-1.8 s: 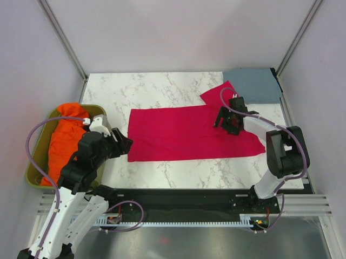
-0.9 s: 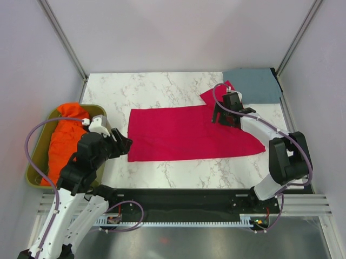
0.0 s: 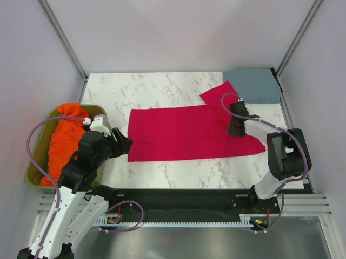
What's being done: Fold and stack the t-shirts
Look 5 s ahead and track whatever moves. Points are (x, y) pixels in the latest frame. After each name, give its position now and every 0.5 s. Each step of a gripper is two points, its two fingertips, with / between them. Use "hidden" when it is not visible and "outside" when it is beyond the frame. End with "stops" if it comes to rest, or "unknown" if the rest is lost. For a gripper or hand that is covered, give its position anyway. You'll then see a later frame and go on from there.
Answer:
robot's left gripper: (121, 143)/(132, 140) (121, 143)/(131, 140) (120, 142)/(131, 140) (119, 142)/(130, 140) (120, 142)/(130, 140) (119, 142)/(129, 139) (118, 142)/(128, 139) (117, 141)/(128, 138) (117, 141)/(127, 138) (117, 141)/(127, 138) (124, 122)/(134, 119)
robot's right gripper: (232, 133)/(237, 134) (234, 130)/(235, 130) (233, 105)/(241, 107) (221, 82)/(232, 84) (222, 84)/(232, 85) (223, 80)/(232, 81) (224, 83)/(229, 84) (221, 85)/(224, 86) (219, 88)/(219, 88) (228, 98)/(228, 98) (238, 123)/(238, 123)

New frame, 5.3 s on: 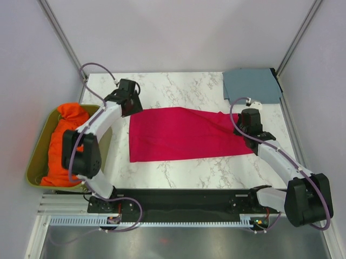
red t-shirt: (191, 134) (191, 134) (191, 134) (191, 134) (193, 137) (196, 139) stops
robot's left gripper: (130, 113)/(139, 111) (131, 112)/(140, 109) (133, 110)/(137, 108) (136, 109)/(136, 109) (130, 114)/(130, 114) (130, 127)/(130, 127) (122, 140)/(129, 138) (135, 132)/(142, 131) (128, 139)/(135, 138) stops
robot's right gripper: (237, 126)/(237, 126) (233, 131)/(233, 131) (233, 131)/(233, 131) (241, 129)/(241, 129) (256, 122)/(256, 122) (260, 127)/(260, 127) (253, 136)/(269, 147) (238, 129)/(250, 135) (226, 122)/(237, 126) (226, 123)/(233, 124) (231, 125)/(231, 125)

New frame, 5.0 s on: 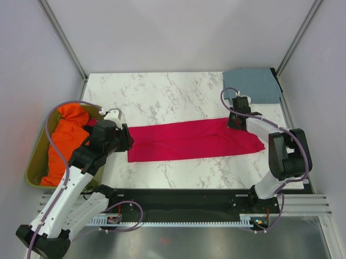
red t-shirt: (197, 139) (196, 139) (196, 139) (196, 139) (188, 142) (179, 144) (178, 137) (181, 124) stops
robot's left gripper: (126, 140)/(133, 140) (125, 139)/(132, 139) (126, 140)/(133, 139) (150, 131)/(155, 131) (160, 138)/(165, 138) (167, 168)/(171, 167) (179, 153)/(185, 152) (168, 145)/(176, 144) (154, 156)/(160, 155) (150, 168)/(156, 167) (151, 170)/(157, 169)
robot's right gripper: (231, 125)/(231, 125) (228, 138)/(228, 138) (221, 143)/(233, 146) (234, 139)/(245, 144) (222, 133)/(232, 136) (193, 109)/(202, 110) (178, 89)/(187, 91) (180, 77)/(190, 81) (184, 75)/(198, 77) (201, 165)/(211, 165) (194, 171)/(200, 171)

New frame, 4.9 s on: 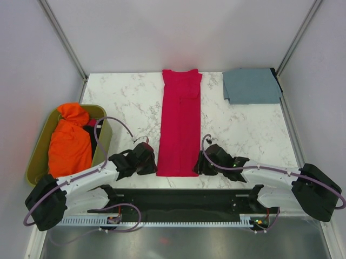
red t-shirt: (181, 124) (181, 124) (181, 124) (181, 125) (182, 115) (182, 108) stops
robot's left gripper: (151, 170)/(157, 169) (152, 172)/(158, 171) (158, 171)/(160, 171) (161, 172)/(161, 172) (167, 146)/(167, 146) (165, 117)/(165, 117) (162, 109)/(162, 109) (158, 105)/(164, 103) (157, 103)/(161, 102) (157, 134)/(163, 133) (155, 139)/(162, 138)
robot's right gripper: (193, 170)/(200, 171) (197, 172)/(197, 172) (196, 172)/(196, 172) (203, 176)/(203, 176) (202, 139)/(202, 139) (207, 117)/(207, 117) (201, 106)/(201, 106) (200, 101)/(213, 103) (200, 106)/(206, 107) (199, 127)/(211, 130) (196, 136)/(204, 137)

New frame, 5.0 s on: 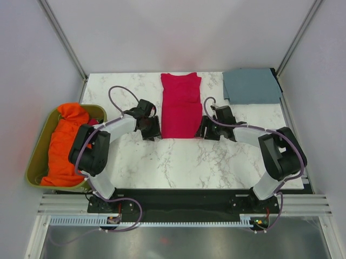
red t-shirt: (182, 106) (182, 106) (181, 106) (180, 113) (180, 122) (181, 127) (180, 125) (179, 122) (179, 121) (175, 122) (180, 123)
robot's left gripper: (155, 140)/(162, 138) (155, 138)/(162, 136) (159, 136)/(163, 134) (161, 140)/(161, 140) (158, 149)/(158, 149) (159, 138)/(159, 138) (159, 118)/(159, 118) (163, 102)/(170, 99) (155, 102)/(164, 99) (151, 112)/(159, 110) (149, 111)/(158, 109)
robot's right gripper: (195, 136)/(204, 137) (198, 136)/(198, 136) (196, 135)/(196, 136) (199, 143)/(199, 143) (204, 148)/(204, 148) (206, 136)/(206, 136) (205, 120)/(205, 120) (196, 110)/(208, 112) (195, 111)/(210, 114) (188, 108)/(188, 108) (195, 110)/(195, 110)

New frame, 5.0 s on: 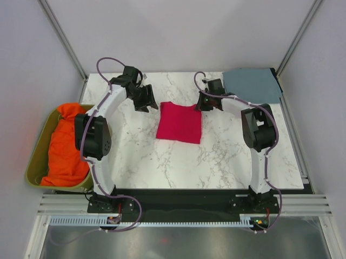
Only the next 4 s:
red t-shirt: (180, 123) (217, 113) (242, 97) (244, 83) (252, 76) (254, 80) stops
robot's right gripper: (197, 109)/(197, 109) (230, 94)/(230, 94) (250, 75)/(250, 75) (253, 59)/(253, 59) (264, 54)/(264, 54) (254, 73)/(269, 76) (285, 33)/(303, 39) (253, 61)/(263, 66) (209, 106)/(223, 107)

